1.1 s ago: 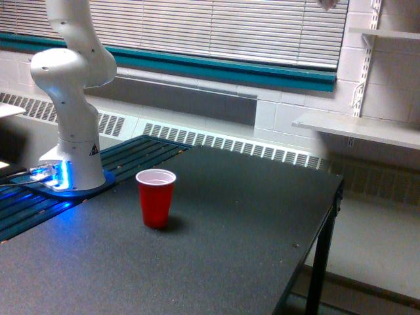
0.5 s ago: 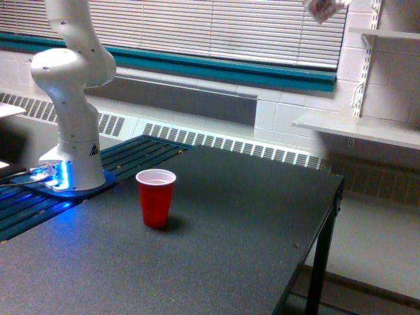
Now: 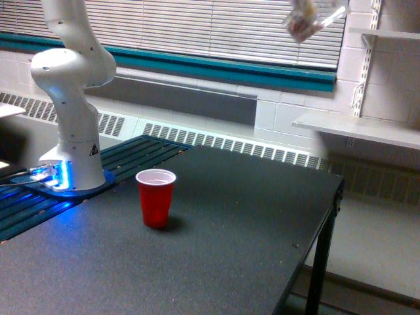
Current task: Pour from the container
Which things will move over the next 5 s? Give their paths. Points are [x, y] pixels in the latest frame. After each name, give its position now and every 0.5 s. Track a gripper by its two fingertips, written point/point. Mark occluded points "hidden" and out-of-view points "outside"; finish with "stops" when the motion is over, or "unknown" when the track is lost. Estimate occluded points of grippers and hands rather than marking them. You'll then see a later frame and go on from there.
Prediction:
clear plastic cup: [313, 16] [284, 43] [255, 70] [229, 89] [204, 100] [185, 103] [172, 102] [160, 100] [154, 100] [153, 111] [152, 121]
small colourful beads: [301, 28] [271, 54] [242, 81] [217, 100] [192, 109] [172, 112] [159, 110] [146, 107] [140, 107] [140, 117] [139, 127]
gripper: [314, 17]/[314, 18] [281, 50]/[281, 51] [252, 77]/[252, 77] [229, 95]/[229, 95] [204, 106]/[205, 106] [184, 110]/[185, 110] [169, 110]/[171, 110] [159, 106]/[160, 106] [152, 105]/[154, 106] [152, 114]/[153, 114] [152, 125]/[153, 125]

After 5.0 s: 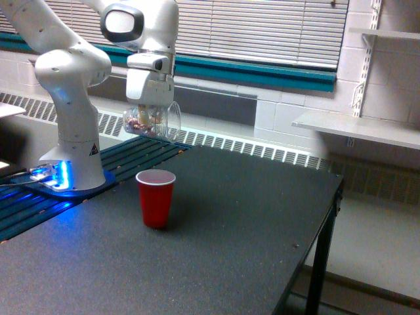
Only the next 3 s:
clear plastic cup: [152, 121] [149, 122] [144, 120] [141, 123] [138, 126] [137, 128] [136, 131]
small colourful beads: [139, 127] [136, 127] [132, 124] [129, 126] [129, 129] [134, 135] [139, 140]
gripper: [152, 125]/[153, 125] [148, 126]/[150, 126] [143, 123]/[145, 123] [139, 125]/[141, 125] [138, 128]/[139, 128] [137, 131]/[138, 131] [135, 133]/[137, 133]

